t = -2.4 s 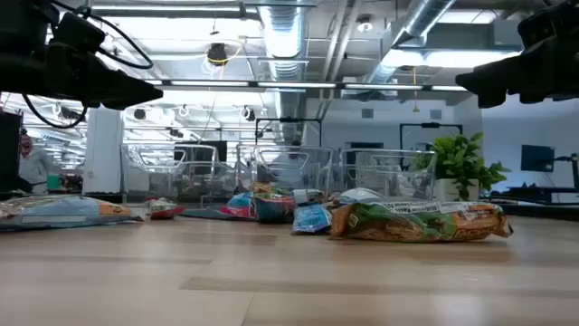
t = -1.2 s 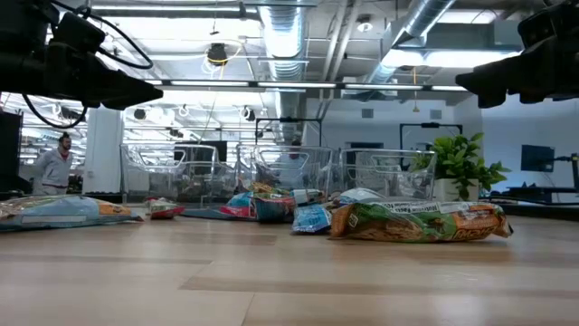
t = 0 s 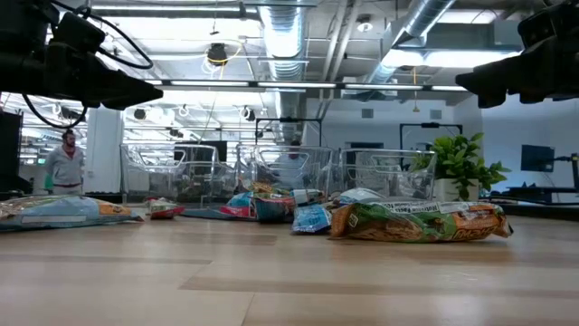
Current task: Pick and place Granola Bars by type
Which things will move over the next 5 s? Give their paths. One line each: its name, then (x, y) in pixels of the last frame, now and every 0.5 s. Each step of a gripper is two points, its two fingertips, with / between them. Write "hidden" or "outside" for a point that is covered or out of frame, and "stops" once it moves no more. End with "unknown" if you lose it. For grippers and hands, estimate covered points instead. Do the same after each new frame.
robot's left gripper: (162, 95)/(154, 90) (162, 95)/(154, 90) (162, 94)/(153, 80) (163, 69)/(154, 38) (162, 60)/(154, 27) (163, 85)/(161, 55) (162, 95)/(163, 65) (149, 33)/outside (149, 44)/(144, 2) (83, 136)/(81, 111) (66, 190)/(74, 181)
robot's right gripper: (474, 73)/(457, 81) (474, 73)/(457, 80) (474, 73)/(457, 80) (468, 31)/(454, 56) (466, 6)/(454, 31) outside outside outside outside/(392, 7) (408, 13)/(404, 32) (420, 34)/(415, 50)

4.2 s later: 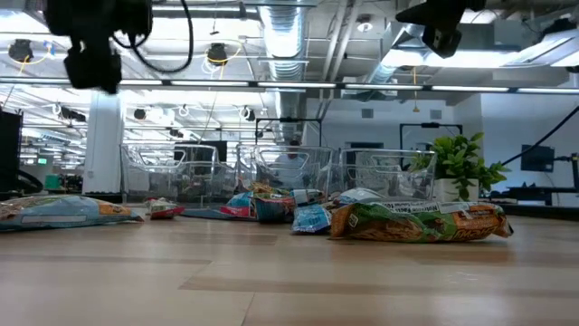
light blue and orange granola bar: (63, 213) (63, 213) (63, 213) (65, 212) (63, 200) (121, 147) (227, 96) (268, 116) (278, 159) (279, 184) (280, 191)
robot's left gripper: (114, 94)/(109, 62) (69, 164)/(68, 146) (66, 206)/(77, 199) (45, 226)/(54, 226) (43, 227)/(44, 228) (118, 152)/(118, 148) (254, 84)/(257, 82) (276, 120)/(279, 118) (278, 139)/(281, 137) (281, 131)/(290, 123) (271, 74)/(274, 59)
robot's right gripper: outside/(396, 18) (417, 29)/(413, 46) (423, 37)/(417, 52) (422, 36)/(417, 52) (421, 37)/(416, 52) (416, 42)/(412, 56) (403, 39)/(401, 53) (382, 27)/(381, 41) (367, 45)/(368, 59) (385, 73)/(385, 87) (398, 166)/(406, 178)

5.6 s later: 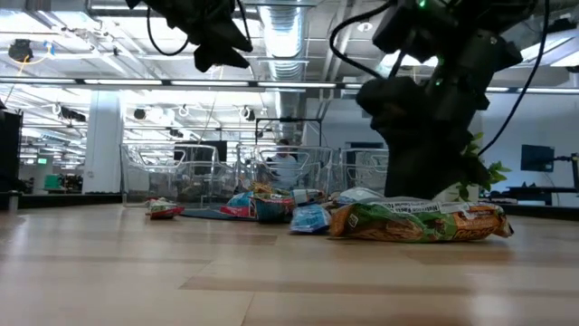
red, green and teal granola bar: (273, 207) (272, 207) (263, 207) (253, 206) stops
white and pale blue granola bar: (361, 200) (360, 196) (366, 144) (374, 80) (376, 138) (378, 185) (379, 189) stops
bright blue granola bar: (310, 218) (298, 218) (289, 219) (280, 220) stops
purple oatmeal raisin bar: hidden (336, 218) (328, 218) (318, 218) stops
robot's left gripper: (248, 64)/(251, 51) (247, 65)/(250, 51) (247, 65)/(250, 51) (247, 65)/(250, 51) (248, 62)/(252, 47) (213, 85)/(215, 71) (185, 112)/(169, 108) (177, 173)/(152, 174) (180, 189)/(156, 192) (178, 194)/(154, 197) (172, 209)/(147, 212)
robot's right gripper: (389, 209)/(401, 217) (394, 222)/(401, 224) (358, 135)/(358, 135) (369, 73)/(369, 73) (375, 119)/(377, 120) (362, 106)/(373, 112) (371, 24)/(375, 37) outside/(382, 6) outside stops

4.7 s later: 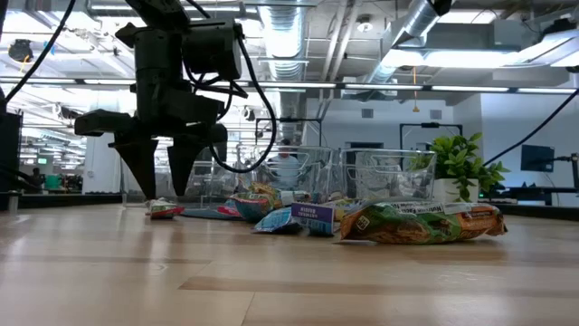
red, green and teal granola bar: (164, 209) (163, 208) (150, 206) (167, 136) (219, 91) (201, 109) (186, 152) (176, 198) stops
robot's left gripper: (178, 196)/(154, 199) (170, 209)/(146, 213) (148, 210)/(137, 211) (155, 148)/(146, 140) (234, 83)/(229, 82) (200, 111)/(198, 111) (170, 146)/(171, 146) (196, 132)/(199, 125) (213, 46)/(209, 32) (185, 25)/(182, 14) (166, 52)/(160, 44)
robot's right gripper: outside outside outside outside outside outside (375, 7)/(376, 20) (386, 76)/(385, 83) (381, 159)/(378, 162) (390, 154)/(399, 163) (397, 119)/(392, 130)

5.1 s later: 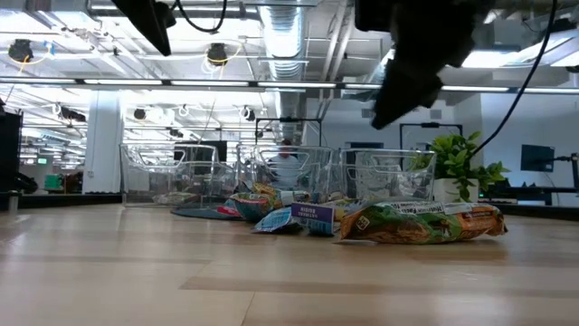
green and orange Chewy granola bar: (422, 223) (422, 223) (441, 220) (420, 200) (356, 145) (280, 94) (287, 117) (286, 167) (286, 187) stops
robot's left gripper: (170, 55)/(163, 47) (174, 54)/(169, 45) (175, 54)/(170, 45) (176, 53)/(171, 45) (177, 53)/(171, 45) (164, 58)/(157, 50) (163, 59)/(155, 51) (188, 52)/(187, 44) (245, 99)/(247, 92) (249, 143)/(248, 138) (230, 175)/(243, 173)
robot's right gripper: (376, 114)/(375, 126) (396, 156)/(385, 164) (440, 232)/(427, 235) (414, 206)/(412, 208) (343, 138)/(343, 138) (270, 85)/(270, 85) (287, 109)/(287, 109) (287, 120)/(294, 125) (339, 54)/(341, 62) outside outside

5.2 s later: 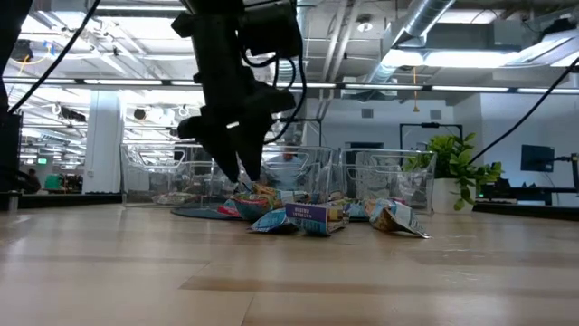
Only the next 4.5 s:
red, green and teal granola bar: (238, 206) (224, 210) (179, 213) (182, 174) (185, 135) (187, 96) (180, 171) (182, 193) stops
robot's left gripper: (237, 182)/(253, 180) (227, 205)/(243, 206) (156, 208)/(155, 208) (93, 175)/(89, 173) (181, 90)/(181, 89) (172, 103)/(174, 103) (163, 128)/(170, 131) (176, 115)/(177, 116) (170, 85)/(168, 84) (148, 84)/(146, 82)
robot's right gripper: outside outside outside outside outside outside outside (350, 50)/(349, 56) (308, 140)/(301, 147) (321, 193)/(306, 194)

